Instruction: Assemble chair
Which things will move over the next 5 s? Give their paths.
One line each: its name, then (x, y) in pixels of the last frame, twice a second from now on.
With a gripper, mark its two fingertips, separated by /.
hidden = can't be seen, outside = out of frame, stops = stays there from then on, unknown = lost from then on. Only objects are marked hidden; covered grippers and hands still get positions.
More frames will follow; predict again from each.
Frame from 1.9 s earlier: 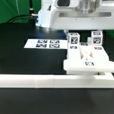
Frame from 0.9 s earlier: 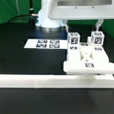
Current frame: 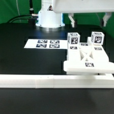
white chair assembly: (87, 57) (87, 57) (87, 57) (87, 57) (87, 57) (86, 57) (87, 57) (89, 57) (90, 57) stops
white tagged cube nut: (98, 38) (98, 38) (98, 38) (98, 38) (97, 38) (96, 38) (97, 39) (98, 39) (99, 39) stops
gripper: (79, 28)/(101, 27) (85, 31)/(107, 30) (90, 36)/(112, 35) (87, 38)/(109, 37) (91, 38)/(101, 38) (91, 38)/(100, 39) (92, 37)/(100, 39) (94, 37)/(101, 40) (93, 36)/(104, 42) (89, 37)/(108, 42) (87, 38)/(109, 40)

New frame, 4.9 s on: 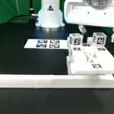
white chair assembly: (90, 57) (90, 57) (90, 57) (90, 57) (91, 57) (91, 58) (91, 59) (90, 61) (90, 63) (86, 61) (87, 61)
white tagged cube nut: (100, 39) (100, 39) (100, 39) (100, 39) (100, 39) (100, 40) (100, 40) (100, 41) (101, 42) stops
gripper: (87, 38)/(109, 41) (89, 38)/(112, 39) (92, 39)/(106, 39) (95, 39)/(104, 39) (95, 39)/(105, 40) (96, 38)/(104, 41) (99, 39)/(104, 41) (98, 38)/(107, 43) (93, 39)/(112, 43) (91, 40)/(113, 41) (84, 33)/(107, 33)

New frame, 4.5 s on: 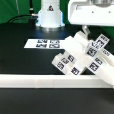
white chair assembly: (86, 61) (87, 61) (87, 61) (87, 60) (86, 60) (83, 57) (80, 55) stops
white tagged cube nut: (102, 41) (102, 41) (102, 41) (101, 41) (100, 40) (90, 37) (80, 36) stops
gripper: (91, 40)/(113, 41) (84, 33)/(107, 33) (82, 30)/(105, 29) (65, 30)/(87, 29) (60, 34)/(80, 34) (50, 36)/(69, 36) (41, 35)/(61, 35) (56, 18)/(78, 16) (65, 15)/(88, 13) (66, 24)/(88, 21) (69, 26)/(87, 23)

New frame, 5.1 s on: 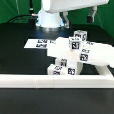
white chair assembly: (80, 55) (80, 55) (80, 55) (79, 55) (78, 55) (79, 55) (81, 55) (83, 55) (86, 57) (90, 65) (93, 71)
white tagged cube nut: (80, 36) (80, 36) (80, 36) (80, 36) (80, 36) (80, 36) (83, 36) (88, 36) (94, 38) (103, 44) (109, 50)
gripper: (71, 28)/(88, 24) (71, 32)/(88, 29) (71, 35)/(88, 32) (75, 35)/(83, 34) (75, 35)/(83, 34) (75, 34)/(84, 33) (78, 34)/(87, 33) (83, 34)/(91, 33) (85, 33)/(91, 33) (84, 33)/(95, 33) (78, 33)/(98, 31)

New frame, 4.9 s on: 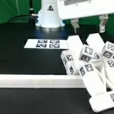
white chair assembly: (93, 71) (93, 71) (93, 71) (93, 71) (93, 71) (93, 71) (93, 71) (92, 69) (90, 66) (89, 63) (89, 61)
white tagged cube nut: (109, 50) (109, 50) (109, 50) (109, 50) (109, 50) (109, 50) (109, 50) (106, 48) (103, 44) (100, 42) (99, 41)
gripper: (79, 33)/(98, 32) (76, 31)/(98, 29) (79, 28)/(102, 27) (78, 29)/(98, 27) (79, 30)/(97, 28) (79, 32)/(97, 28) (75, 36)/(94, 31) (74, 40)/(92, 35) (72, 38)/(91, 34) (71, 41)/(88, 37) (70, 42)/(87, 38)

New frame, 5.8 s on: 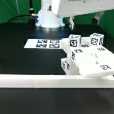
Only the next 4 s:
white chair assembly: (89, 58) (89, 58) (89, 58) (89, 58) (87, 58) (87, 58) (86, 58) stops
white tagged cube nut: (97, 40) (97, 40) (97, 40) (97, 40) (96, 40) (96, 40) (94, 40) stops
gripper: (75, 28)/(93, 25) (89, 30)/(105, 27) (89, 32)/(106, 28) (87, 43)/(102, 38) (88, 43)/(100, 39) (90, 42)/(97, 40) (88, 41)/(97, 41) (89, 41)/(99, 41) (90, 40)/(99, 42)

